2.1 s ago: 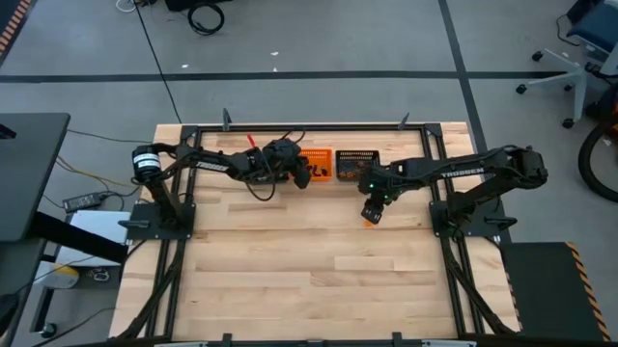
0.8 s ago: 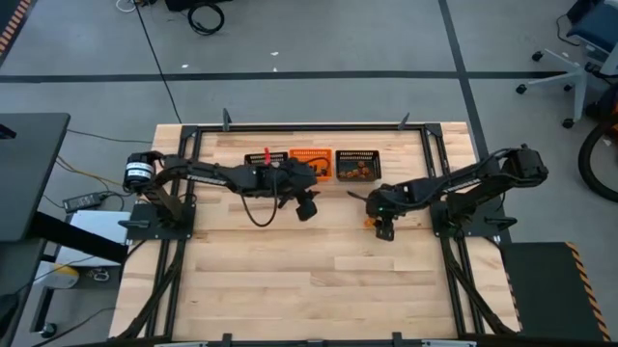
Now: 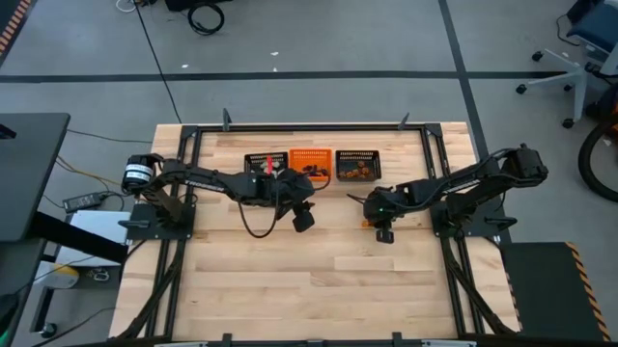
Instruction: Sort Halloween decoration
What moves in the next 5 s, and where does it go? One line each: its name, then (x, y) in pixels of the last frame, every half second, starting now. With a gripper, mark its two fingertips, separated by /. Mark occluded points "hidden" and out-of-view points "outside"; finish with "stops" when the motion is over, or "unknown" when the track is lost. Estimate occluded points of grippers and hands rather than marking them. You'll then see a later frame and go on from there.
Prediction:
small orange pumpkin: (365, 224) (362, 223) (361, 223) (361, 223) (361, 223) (361, 223) (361, 223) (362, 222) (362, 222) (357, 216) (351, 208)
robot's right gripper: (369, 225)/(369, 220) (363, 222)/(363, 216) (352, 185)/(352, 179) (358, 163)/(361, 157) (355, 179)/(357, 169) (359, 216)/(358, 205) (361, 225)/(360, 211) (361, 228)/(360, 215) (361, 226)/(360, 218) (358, 224)/(358, 218) (347, 195)/(348, 189)

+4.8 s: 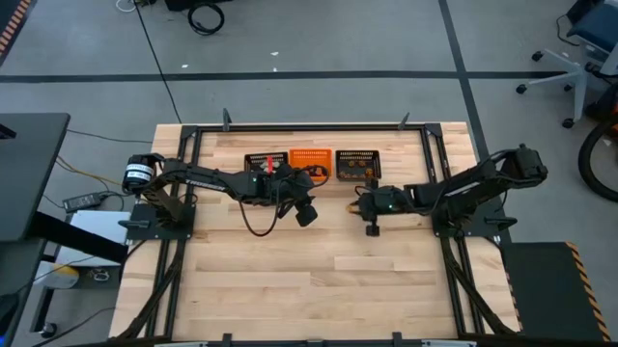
small orange pumpkin: (351, 208) hidden hidden (351, 164) stops
robot's left gripper: (310, 191)/(314, 197) (310, 191)/(314, 197) (310, 191)/(314, 197) (310, 189)/(314, 196) (289, 182)/(292, 189) (264, 170)/(268, 174) (240, 165)/(244, 168) (229, 167)/(232, 169) (230, 171)/(232, 172) (237, 183)/(237, 187) (240, 182)/(241, 186)
robot's right gripper: (350, 212)/(350, 206) (353, 176)/(354, 171) (361, 165)/(364, 159) (358, 160)/(363, 151) (362, 151)/(366, 144) (386, 141)/(389, 136) (389, 148)/(392, 144) (400, 151)/(402, 148) (398, 160)/(399, 158) stops

